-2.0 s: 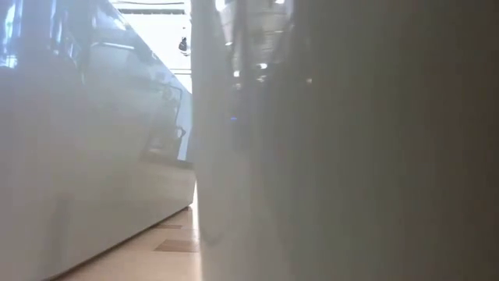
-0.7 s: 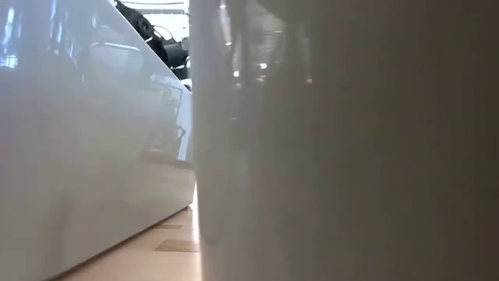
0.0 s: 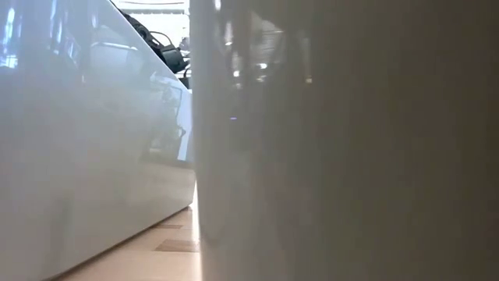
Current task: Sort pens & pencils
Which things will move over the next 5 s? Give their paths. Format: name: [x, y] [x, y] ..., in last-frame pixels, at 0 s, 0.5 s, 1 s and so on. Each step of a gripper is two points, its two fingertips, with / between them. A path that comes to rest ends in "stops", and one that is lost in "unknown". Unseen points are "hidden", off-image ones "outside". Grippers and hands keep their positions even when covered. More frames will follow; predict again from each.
black robot gripper: [101, 148]/[140, 148] [101, 150]/[140, 150] [101, 152]/[140, 152] [101, 159]/[140, 159] [97, 172]/[136, 172] [97, 186]/[133, 186] [97, 187]/[133, 187] [97, 187]/[133, 187] [97, 187]/[132, 187] stops

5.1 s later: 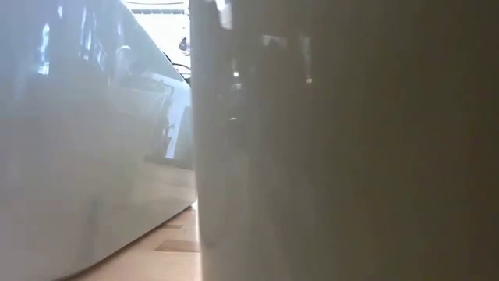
black robot gripper: [97, 189]/[129, 189] [94, 189]/[125, 189] [89, 188]/[122, 188] [84, 188]/[118, 188] [79, 187]/[114, 187] [74, 187]/[113, 187] [62, 187]/[109, 187] [58, 187]/[105, 187] [51, 187]/[101, 187] [49, 189]/[103, 189] [47, 191]/[105, 191]

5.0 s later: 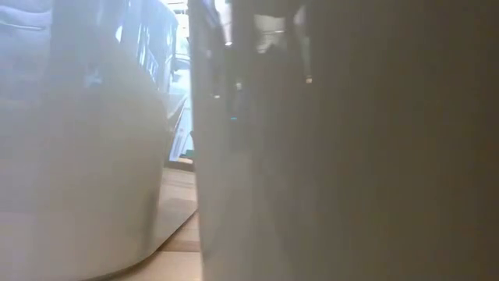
white plastic bin: [94, 135] [94, 135] [94, 135] [94, 135] [94, 135] [94, 135] [91, 136] [93, 136] [97, 137] [101, 139] [105, 140]
white plastic bin: [348, 140] [348, 140] [348, 140] [348, 140] [348, 140] [348, 140] [348, 140] [351, 140] [356, 140] [362, 140] [367, 140]
black robot gripper: [47, 191]/[105, 191] [47, 191]/[105, 191] [47, 191]/[105, 191] [47, 191]/[105, 191] [47, 191]/[105, 191] [44, 188]/[105, 188] [19, 172]/[108, 172] [6, 158]/[117, 158] [4, 147]/[130, 147] [1, 137]/[143, 137] [0, 133]/[155, 133]

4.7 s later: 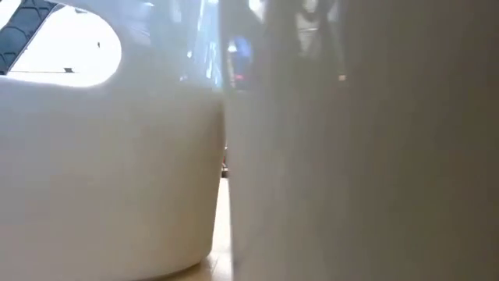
black robot gripper: [0, 133]/[148, 133] [0, 133]/[160, 133] [0, 131]/[168, 131] [0, 129]/[168, 129] [0, 129]/[168, 129] [0, 129]/[168, 129] [0, 129]/[168, 129] [0, 131]/[168, 131] [0, 124]/[168, 124] [0, 111]/[168, 111] [49, 86]/[165, 86]

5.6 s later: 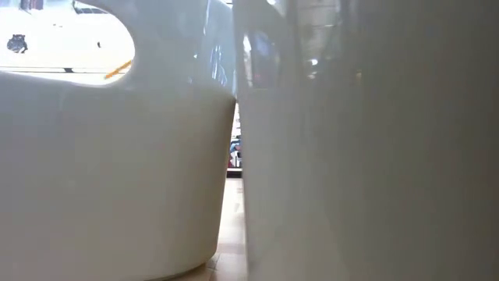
white plastic bin: [108, 140] [108, 140] [108, 140] [86, 138] [70, 135] stops
yellow pencil: [133, 61] [118, 2] [80, 41] hidden hidden hidden hidden hidden hidden hidden hidden
black robot gripper: [148, 47]/[160, 48] outside outside outside [56, 118]/[95, 122] [62, 121]/[101, 125] [53, 127]/[104, 128] [77, 90]/[123, 92] outside [47, 78]/[86, 66] [34, 101]/[75, 94]

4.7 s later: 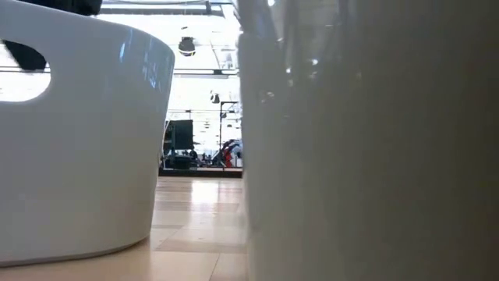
white plastic bin: [71, 135] [75, 134] [79, 133] [104, 139] [110, 140] stops
black robot gripper: [47, 78]/[86, 66] [25, 117]/[68, 112] [8, 151]/[55, 151] [18, 183]/[68, 183] [20, 191]/[70, 191] stops

